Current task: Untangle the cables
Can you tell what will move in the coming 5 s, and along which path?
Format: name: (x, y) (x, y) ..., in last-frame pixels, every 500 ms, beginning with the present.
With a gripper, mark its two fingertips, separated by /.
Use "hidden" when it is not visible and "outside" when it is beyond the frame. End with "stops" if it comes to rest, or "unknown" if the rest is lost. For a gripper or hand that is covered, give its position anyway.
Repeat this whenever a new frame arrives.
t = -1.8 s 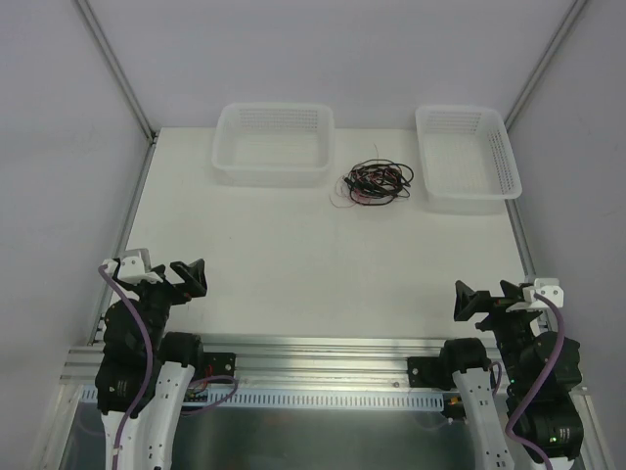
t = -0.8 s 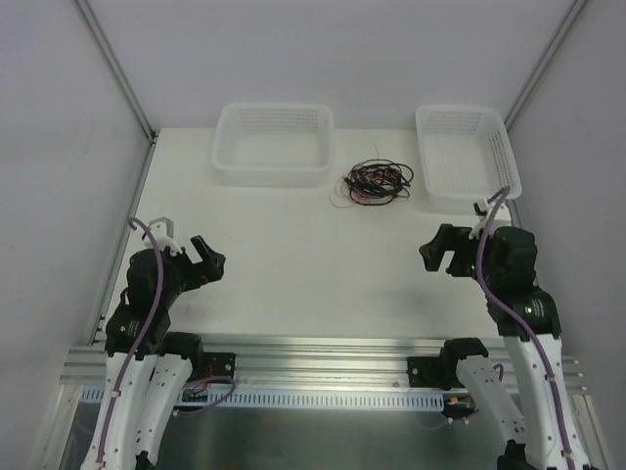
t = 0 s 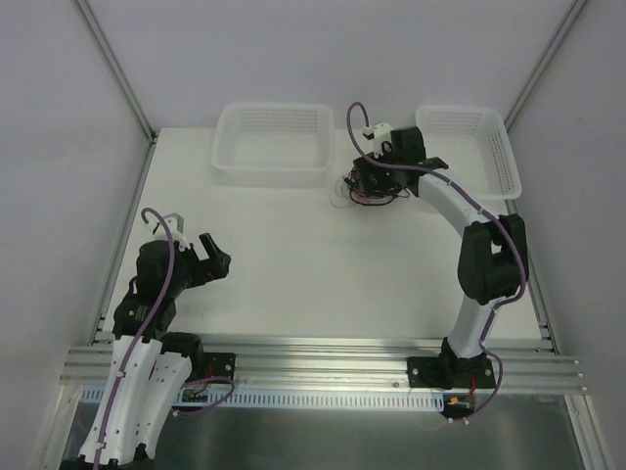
black cable bundle: (378, 182) (377, 187) (351, 237) (331, 279) (331, 279) (331, 279) (331, 279) (330, 279) (343, 278) (371, 287) (387, 291)
thin red wire: (360, 187) (359, 191) (336, 238) (317, 276) (317, 276) (317, 276) (317, 276) (315, 275) (304, 262) (294, 258) (273, 267)
thin red wire: (368, 185) (367, 190) (344, 241) (325, 284) (325, 284) (325, 284) (325, 284) (324, 283) (331, 279) (363, 285) (376, 297)
robot's left gripper: (196, 264)/(229, 256) (197, 264)/(230, 256) (205, 264)/(236, 258) (229, 273)/(256, 267) (258, 285)/(281, 278) (293, 267)/(314, 269) (305, 270)/(312, 272) (304, 257)/(305, 257) (257, 223)/(258, 223) (210, 215)/(211, 215) (169, 235)/(170, 235)
robot's right gripper: (361, 188)/(387, 175) (361, 199)/(369, 194) (338, 247)/(341, 246) (288, 280)/(313, 274) (335, 262)/(363, 257) (351, 277)/(376, 272) (340, 282)/(363, 276) (327, 289)/(341, 287) (374, 272)/(374, 272) (424, 259)/(424, 259) (447, 220)/(447, 220)

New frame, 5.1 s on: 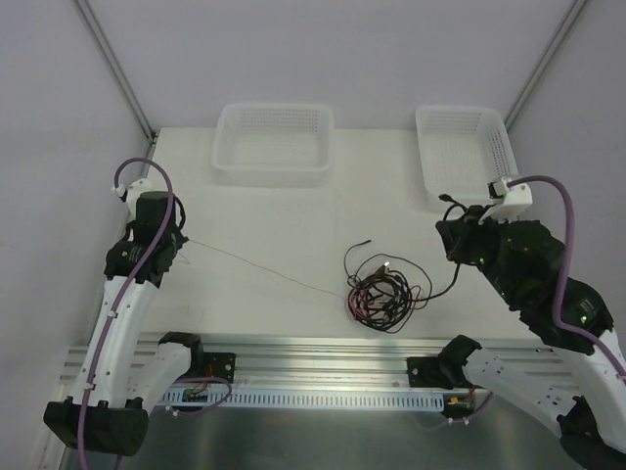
thin red wire: (266, 270) (269, 269) (293, 264) (305, 261) (305, 259) (308, 257) (306, 234) (242, 200) (255, 237) (263, 194) (261, 138)
robot's left gripper: (167, 236)/(168, 236) (180, 257)/(199, 251) (253, 260)/(281, 264) (329, 274)/(355, 273) (359, 286)/(370, 286) (359, 279)/(360, 279) (309, 227)/(310, 227) (216, 178)/(217, 178) (252, 227)/(253, 227) (254, 146)/(255, 146) (239, 23)/(240, 23)
robot's right gripper: (440, 222)/(441, 222) (396, 277)/(428, 274) (392, 284)/(426, 281) (391, 290)/(424, 291) (389, 292)/(421, 296) (370, 298)/(400, 301) (387, 304)/(391, 305) (396, 303)/(398, 304) (384, 288)/(415, 289) (392, 289)/(424, 285) (391, 290)/(423, 283)

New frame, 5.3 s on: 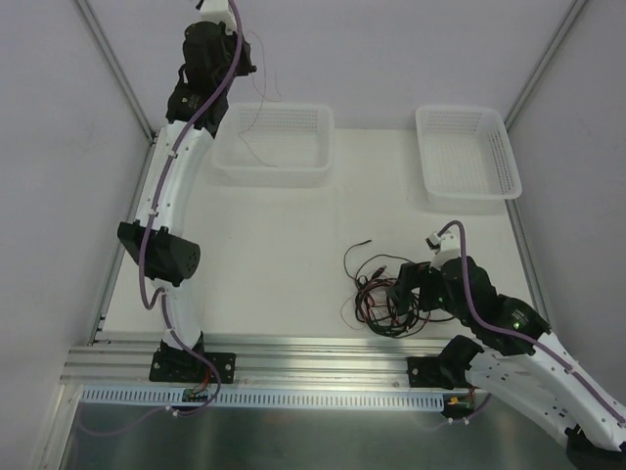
thin red wire: (259, 100) (261, 145) (261, 155) stops
thin red wire: (376, 305) (376, 305) (376, 305) (376, 305) (376, 305) (363, 293) (323, 250) (262, 180) (272, 171) (281, 131) (273, 78)
robot's left gripper: (249, 45)/(250, 45) (246, 130)/(278, 128) (292, 208)/(322, 211) (325, 293)/(345, 302) (343, 304)/(354, 310) (340, 301)/(341, 302) (273, 209)/(274, 210) (228, 117)/(229, 117) (240, 117)/(241, 117) (251, 71)/(252, 71) (236, 13)/(237, 13)
robot's right gripper: (388, 290)/(420, 283) (385, 291)/(417, 284) (382, 294)/(415, 290) (381, 302)/(413, 301) (382, 305)/(413, 306) (382, 311)/(408, 313) (390, 309)/(398, 310) (383, 289)/(405, 289) (372, 292)/(402, 286) (375, 296)/(404, 288) (374, 297)/(403, 288)

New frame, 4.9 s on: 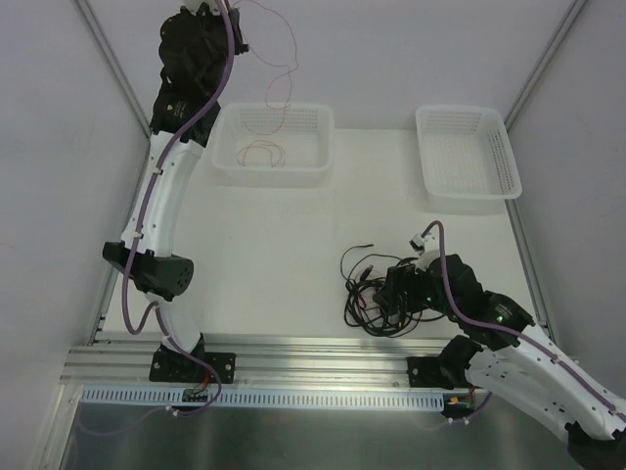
black cable bundle: (383, 301) (383, 301) (383, 301) (383, 301) (373, 301) (349, 297) (346, 290) (344, 283) stops
thin red wire: (272, 69) (279, 148) stops
robot's left gripper: (235, 9)/(236, 9) (246, 117)/(277, 119) (298, 198)/(332, 203) (340, 297)/(363, 306) (342, 303)/(344, 304) (312, 290)/(313, 290) (306, 287)/(307, 287) (297, 254)/(298, 254) (287, 254)/(317, 259) (280, 286)/(303, 295) (271, 300)/(297, 295)
robot's right gripper: (374, 296)/(404, 288) (374, 298)/(404, 290) (387, 295)/(420, 291) (390, 302)/(422, 302) (389, 306)/(419, 308) (370, 296)/(384, 297) (350, 290)/(361, 290) (354, 270)/(354, 270) (374, 233)/(374, 233) (380, 291)/(400, 286) (327, 287)/(345, 280)

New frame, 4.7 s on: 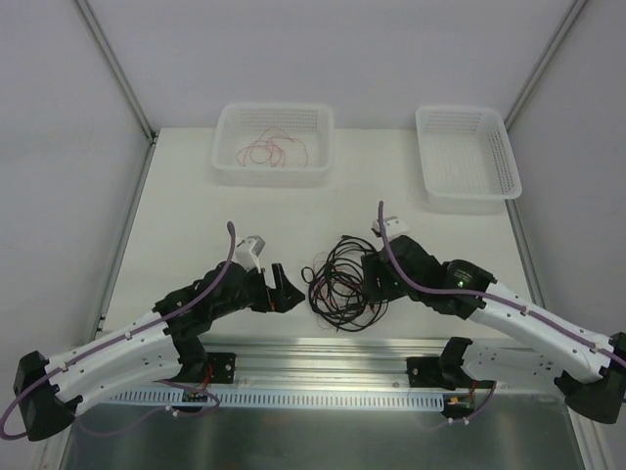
black cable bundle: (344, 285) (344, 285) (346, 285) (346, 282) (345, 279) (350, 277) (329, 264) (322, 260) (316, 282) (325, 293) (325, 292)
robot's left gripper: (278, 292)/(304, 294) (266, 304)/(292, 298) (264, 307)/(291, 300) (265, 308)/(292, 302) (278, 298)/(305, 294) (308, 280)/(329, 276) (294, 269)/(295, 268) (293, 244)/(295, 245) (290, 290)/(292, 291) (299, 301)/(301, 302) (296, 300)/(298, 300)
robot's right gripper: (365, 286)/(387, 278) (311, 288)/(325, 284) (317, 289)/(326, 288) (322, 288)/(322, 288) (327, 244)/(327, 244) (356, 243)/(356, 243) (433, 222)/(433, 222) (411, 252)/(411, 252) (363, 287)/(385, 283) (305, 282)/(323, 276) (301, 301)/(311, 291)

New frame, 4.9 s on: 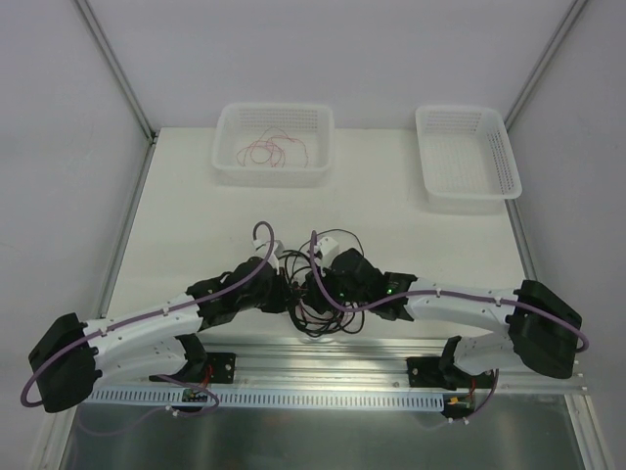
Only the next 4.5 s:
black cable bundle: (325, 292) (324, 292) (320, 290) (310, 284) (307, 272) (310, 274) stops
robot's left gripper: (296, 300)/(298, 301) (296, 299)/(297, 299) (291, 297)/(292, 297) (266, 287)/(267, 287) (251, 263)/(252, 263) (263, 269)/(270, 267) (266, 286)/(287, 280) (275, 270)/(297, 276) (283, 265)/(293, 278) (290, 275)/(291, 276)
robot's right gripper: (303, 300)/(314, 292) (292, 304)/(298, 294) (307, 290)/(307, 290) (395, 235)/(395, 235) (448, 229)/(448, 229) (403, 252)/(403, 252) (376, 275)/(402, 269) (359, 290)/(387, 277) (360, 292)/(387, 279) (361, 296)/(389, 282)

